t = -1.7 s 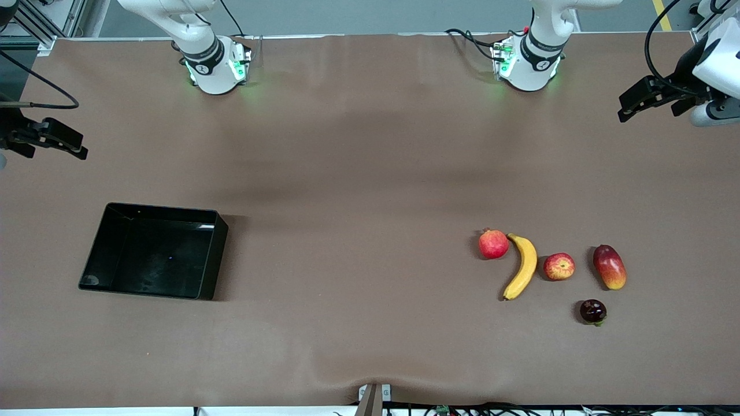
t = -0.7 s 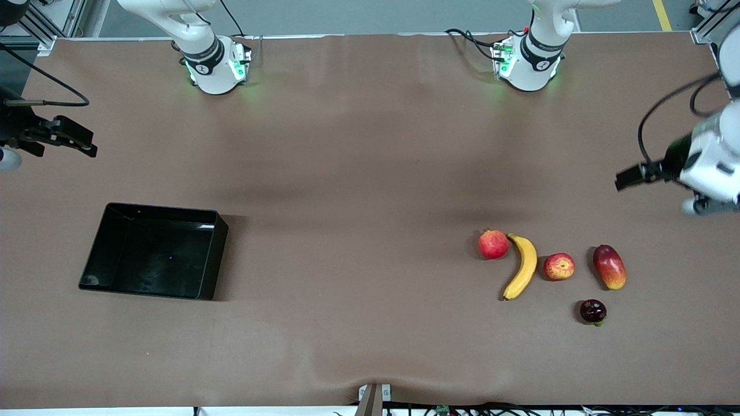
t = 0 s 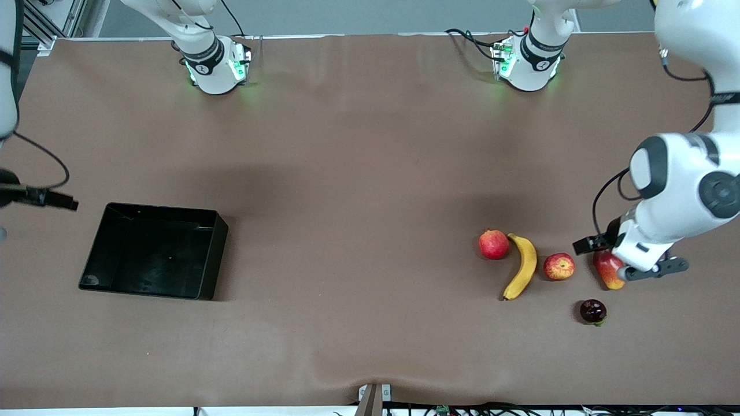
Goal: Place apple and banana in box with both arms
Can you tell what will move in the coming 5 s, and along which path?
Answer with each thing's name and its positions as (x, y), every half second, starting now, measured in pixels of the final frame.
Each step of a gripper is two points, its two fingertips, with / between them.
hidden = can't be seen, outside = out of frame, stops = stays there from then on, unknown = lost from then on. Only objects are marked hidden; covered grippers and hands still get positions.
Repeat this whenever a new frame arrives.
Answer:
black box: (154, 251) (154, 251) (154, 251) (154, 251) (152, 249) (151, 252) (212, 242) (299, 228) (385, 215) (395, 214) (395, 214)
red-yellow apple: (560, 267) (560, 267) (559, 268) (557, 271) (561, 257) (550, 242) (549, 225) (551, 213) (551, 204) (520, 205) (467, 204)
robot's left gripper: (578, 252)/(612, 245) (554, 266)/(585, 260) (545, 264)/(572, 259) (545, 267)/(568, 263) (551, 252)/(576, 249) (535, 236)/(561, 231) (531, 219)/(557, 212) (541, 206)/(568, 198) (538, 200)/(564, 192) (509, 203)/(533, 194) (453, 203)/(474, 191)
robot's right gripper: (36, 200)/(76, 206) (60, 241)/(94, 246) (83, 244)/(114, 246) (95, 244)/(114, 244) (104, 246)/(106, 246) (96, 253)/(98, 253) (154, 248)/(156, 248) (240, 232)/(242, 232) (332, 211)/(334, 211) (338, 208)/(349, 209) (320, 215)/(351, 218)

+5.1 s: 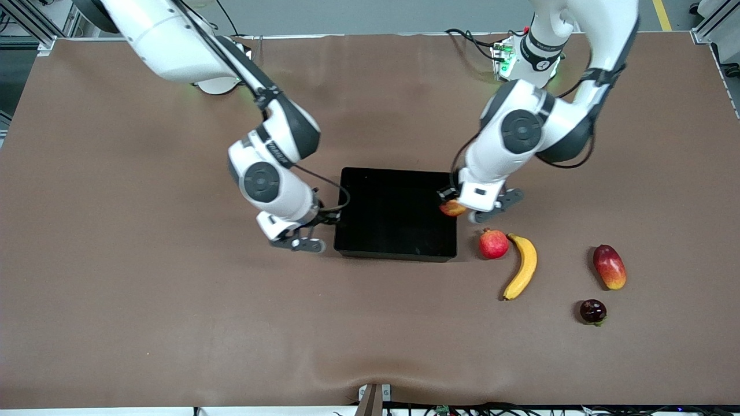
red-yellow apple: (454, 203) (438, 210) (426, 215) stops
yellow banana: (524, 267) (524, 267) (524, 267) (524, 267) (524, 267) (524, 267) (524, 267) (523, 267) (523, 268) (495, 252) (466, 235)
robot's left gripper: (441, 202)/(461, 190) (419, 210)/(439, 198) (413, 215)/(432, 205) (411, 219)/(437, 206) (422, 225)/(451, 209) (481, 249)/(511, 232) (503, 267)/(532, 254) (516, 272)/(545, 264) (509, 268)/(534, 262) (534, 261)/(547, 259) (513, 235)/(527, 234)
robot's right gripper: (312, 220)/(343, 224) (243, 236)/(277, 239) (160, 230)/(199, 230) (54, 207)/(102, 205) (33, 163)/(80, 165) (22, 146)/(69, 150) (21, 146)/(68, 151) (28, 148)/(74, 152) (26, 151)/(72, 156) (25, 157)/(72, 161) (27, 158)/(73, 162)

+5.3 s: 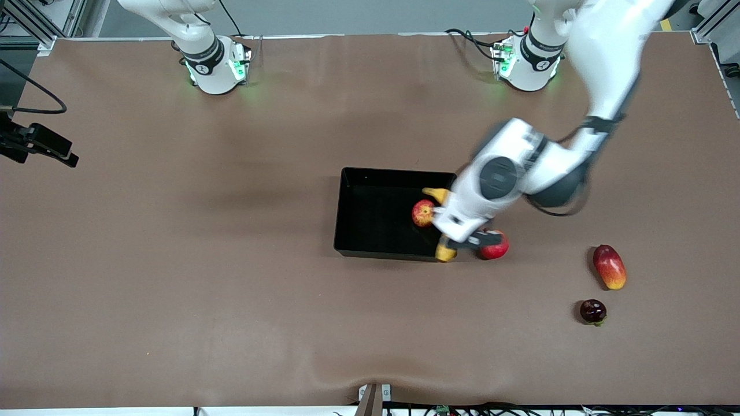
yellow banana: (446, 224) (413, 216) (379, 207) (373, 208) stops
robot's left gripper: (448, 217)/(461, 215) (390, 200)/(403, 201) (376, 199)/(388, 201) (372, 206)/(383, 208) (364, 206)/(389, 209) (371, 225)/(403, 228) (439, 241)/(478, 235) (539, 222)/(583, 215) (589, 177)/(637, 169) (599, 165)/(649, 156) (602, 160)/(653, 152)

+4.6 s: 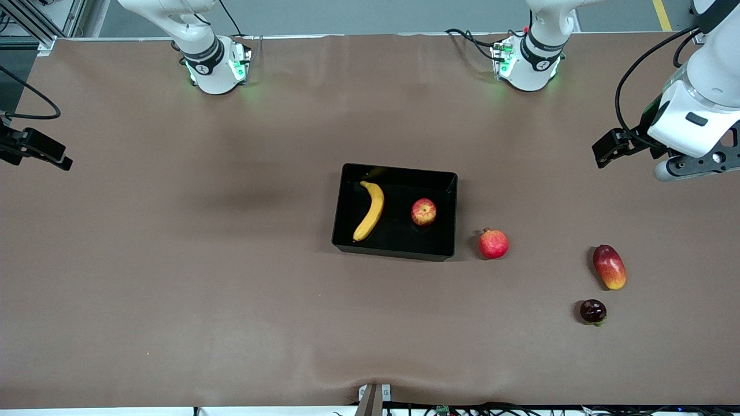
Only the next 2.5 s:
robot's left gripper: (600, 164)/(650, 155) (605, 157)/(656, 151) (625, 143)/(677, 139) (634, 133)/(685, 130) stops
robot's right gripper: (22, 160)/(68, 165) (21, 161)/(67, 166) (24, 162)/(70, 167) (37, 166)/(84, 168) (34, 165)/(81, 168) (25, 164)/(72, 169)

